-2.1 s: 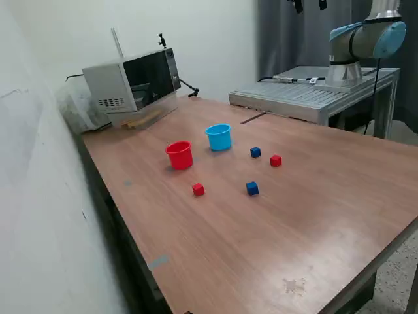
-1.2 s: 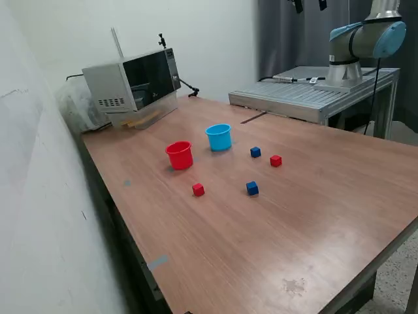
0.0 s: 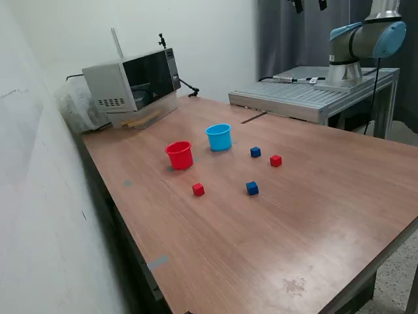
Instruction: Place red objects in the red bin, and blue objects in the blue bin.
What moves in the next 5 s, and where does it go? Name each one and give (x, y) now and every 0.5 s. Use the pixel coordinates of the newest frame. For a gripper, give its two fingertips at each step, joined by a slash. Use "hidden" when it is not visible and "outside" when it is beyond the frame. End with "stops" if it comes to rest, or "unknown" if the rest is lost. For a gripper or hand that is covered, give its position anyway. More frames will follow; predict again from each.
blue cube: (255, 152) (255, 152) (255, 152) (255, 152) (255, 152) (255, 152) (255, 152) (255, 152) (255, 152) (255, 151) (250, 141)
gripper: (301, 13)/(322, 10) (301, 13)/(323, 10) (298, 11)/(319, 8) (280, 6)/(301, 2) (255, 43)/(273, 42) (257, 116)/(271, 123) (252, 132)/(264, 140) (250, 138)/(261, 147) (249, 141)/(261, 150) (256, 151)/(256, 151) (253, 145)/(253, 145)

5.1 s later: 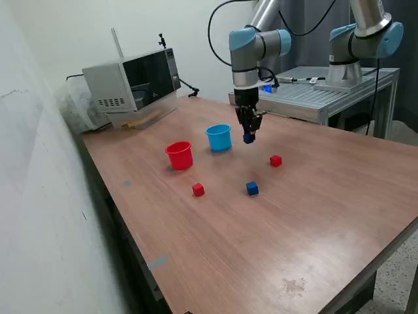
blue cube: (249, 138) (234, 127) (222, 121) (216, 124) hidden hidden hidden hidden hidden hidden hidden
gripper: (251, 139)/(251, 139) (233, 116)/(233, 116) (224, 121)/(224, 121) (218, 126)/(218, 126) (213, 122)/(213, 122) (211, 113)/(216, 120) (227, 95)/(241, 100) (251, 81)/(269, 83) (261, 140)/(278, 151) (257, 167)/(273, 182) (251, 171)/(266, 186)

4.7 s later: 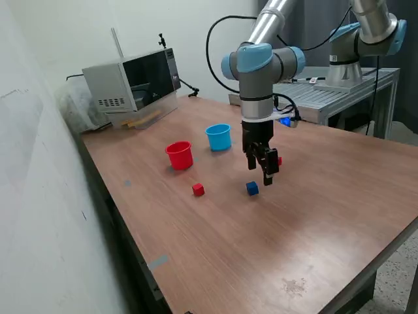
blue cube: (252, 188) (252, 188) (252, 188) (244, 163) (236, 137) (228, 129) (219, 122) (216, 120) hidden hidden hidden
gripper: (254, 170)/(269, 184) (250, 173)/(264, 188) (248, 178)/(261, 194) (249, 185)/(249, 185) (236, 138)/(236, 138) (217, 121)/(217, 121) (217, 120)/(217, 120) (215, 120)/(215, 120) (216, 112)/(220, 121) (245, 113)/(264, 118) (255, 133)/(276, 137)

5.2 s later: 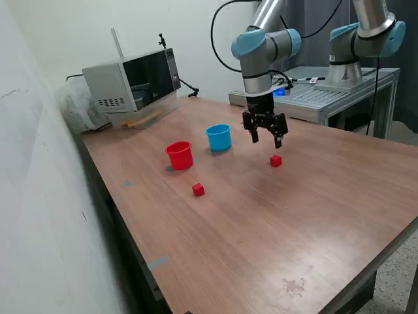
red cube: (276, 161) (276, 161) (276, 161) (274, 156) (271, 150) (260, 140) (210, 109) (180, 123) (180, 132) hidden hidden
gripper: (258, 142)/(279, 147) (271, 150)/(295, 155) (270, 151)/(293, 156) (269, 156)/(292, 162) (273, 162)/(273, 162) (266, 141)/(266, 141) (206, 110)/(206, 110) (177, 123)/(177, 123) (177, 133)/(177, 133) (177, 130)/(181, 135) (181, 119)/(191, 126)

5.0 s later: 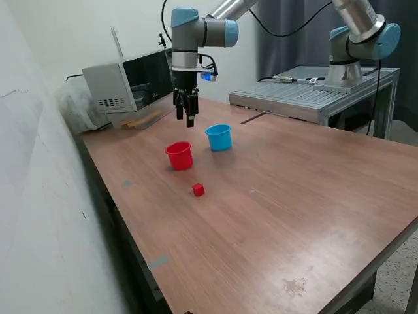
red cube: (198, 190) (198, 190) (198, 190) (198, 190) (198, 190) (199, 189) (193, 176) (178, 145) (176, 139) hidden hidden
gripper: (181, 119)/(191, 126) (187, 128)/(203, 136) (191, 160)/(207, 169) (188, 172)/(202, 183) (191, 178)/(205, 190) (202, 190)/(202, 190) (194, 173)/(194, 173) (179, 142)/(179, 142) (177, 138)/(177, 138) (175, 133)/(179, 138) (199, 82)/(212, 86)

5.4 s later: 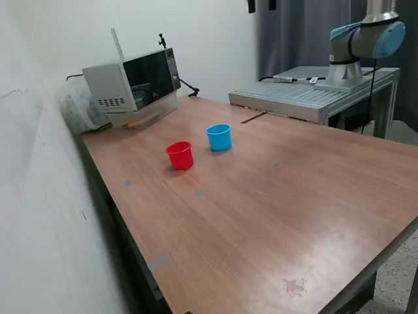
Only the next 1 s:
gripper: (252, 15)/(270, 13) (279, 5)/(299, 1) (307, 6)/(332, 3)

